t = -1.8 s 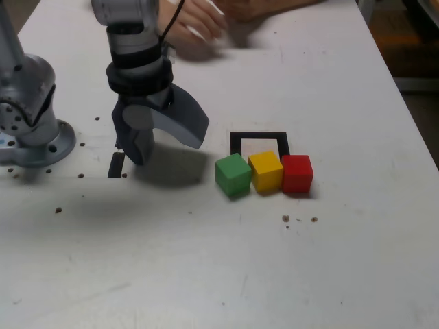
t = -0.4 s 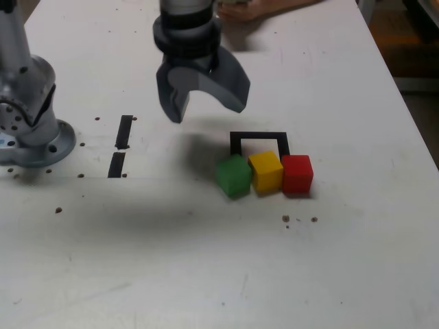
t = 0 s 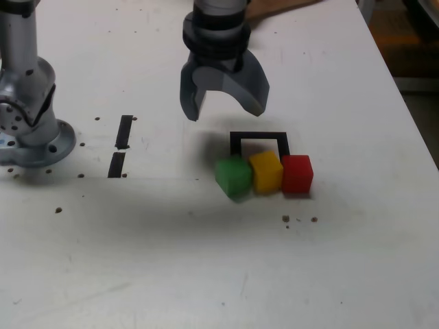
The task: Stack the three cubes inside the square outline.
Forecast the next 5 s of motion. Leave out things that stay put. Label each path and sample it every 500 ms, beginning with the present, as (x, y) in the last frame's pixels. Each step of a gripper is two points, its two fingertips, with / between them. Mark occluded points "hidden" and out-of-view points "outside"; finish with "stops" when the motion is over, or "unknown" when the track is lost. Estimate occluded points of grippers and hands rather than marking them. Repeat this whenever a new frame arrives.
yellow cube: (265, 171) (265, 171) (265, 171) (270, 185) (274, 199) stops
gripper: (255, 126)/(197, 110) (256, 132)/(201, 115) (260, 142)/(207, 125) (253, 170)/(199, 150) (240, 211)/(182, 186) (238, 196)/(170, 175) (308, 134)/(239, 119) (328, 157)/(265, 140) (342, 176)/(277, 159) (351, 183)/(286, 168) (349, 160)/(284, 146)

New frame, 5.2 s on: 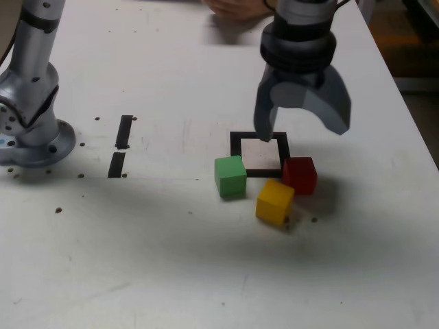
red cube: (300, 175) (300, 175) (301, 176) (299, 173) (284, 156) (269, 138) (262, 137) (260, 147) (254, 151) (255, 151) (260, 151)
gripper: (337, 145)/(272, 131) (331, 172)/(268, 156) (333, 195)/(277, 180) (289, 179)/(288, 179) (291, 174)/(291, 174) (264, 133)/(264, 133) (251, 139)/(251, 139) (253, 148)/(253, 148) (271, 158)/(248, 155) (284, 160)/(244, 155) (297, 155)/(250, 150)

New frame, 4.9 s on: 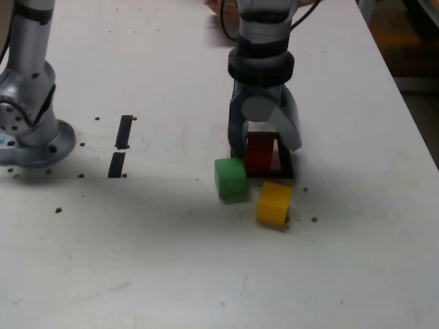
green cube: (230, 178) (230, 178) (230, 178) (230, 178) (230, 178) (230, 178) (230, 178) (229, 178) (223, 177) stops
yellow cube: (274, 204) (274, 204) (274, 204) (274, 204) (274, 204) (274, 204) (274, 204) (273, 204) (259, 199) (261, 174) (269, 133)
gripper: (295, 156)/(248, 151) (299, 144)/(249, 139) (297, 127)/(233, 121) (247, 156)/(182, 144) (288, 181)/(220, 164) (307, 225)/(241, 198) (318, 224)/(255, 200) (294, 229)/(252, 212) (247, 211)/(241, 208) (253, 187)/(250, 186) (261, 144)/(258, 144)

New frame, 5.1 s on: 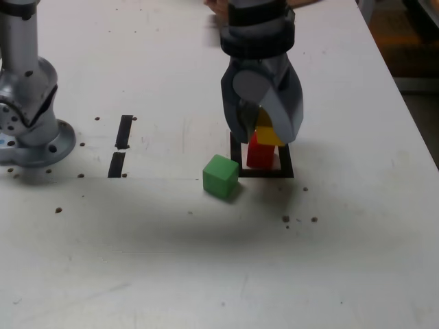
green cube: (221, 177) (221, 177) (221, 177) (221, 177) (221, 177) (221, 177) (221, 177) (221, 177) hidden hidden (198, 173)
yellow cube: (271, 125) (270, 123) (263, 130) stops
gripper: (263, 139)/(260, 138) (267, 137)/(260, 136) (286, 150)/(249, 143) (308, 149)/(245, 136) (258, 138)/(196, 121) (232, 185)/(176, 161) (244, 212)/(190, 185) (244, 222)/(194, 196) (212, 202)/(205, 198) (190, 188)/(190, 188) (174, 164)/(174, 164)

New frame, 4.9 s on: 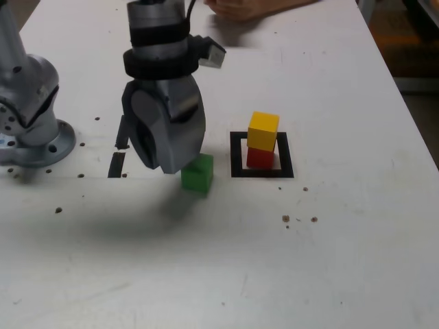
green cube: (198, 173) (198, 173) (198, 172) (198, 171) (194, 172) (189, 173) (192, 160) (207, 137) (252, 104) (268, 94) (266, 100)
gripper: (172, 168)/(172, 168) (219, 170)/(181, 162) (231, 170)/(172, 159) (248, 172)/(190, 163) (232, 177)/(182, 167) (209, 180)/(175, 170) (194, 173)/(184, 170) (208, 134)/(199, 132) (273, 85)/(263, 85) (273, 95)/(262, 94) (280, 106)/(259, 103)

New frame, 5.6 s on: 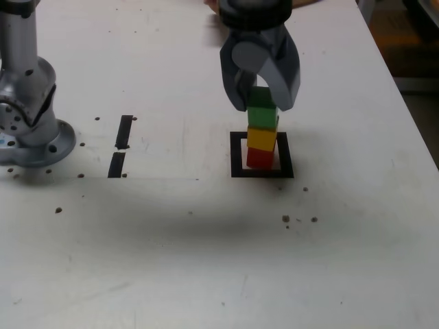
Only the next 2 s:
gripper: (296, 112)/(258, 106) (315, 106)/(256, 100) (261, 73)/(203, 76) (184, 128)/(128, 122) (193, 131)/(138, 125)

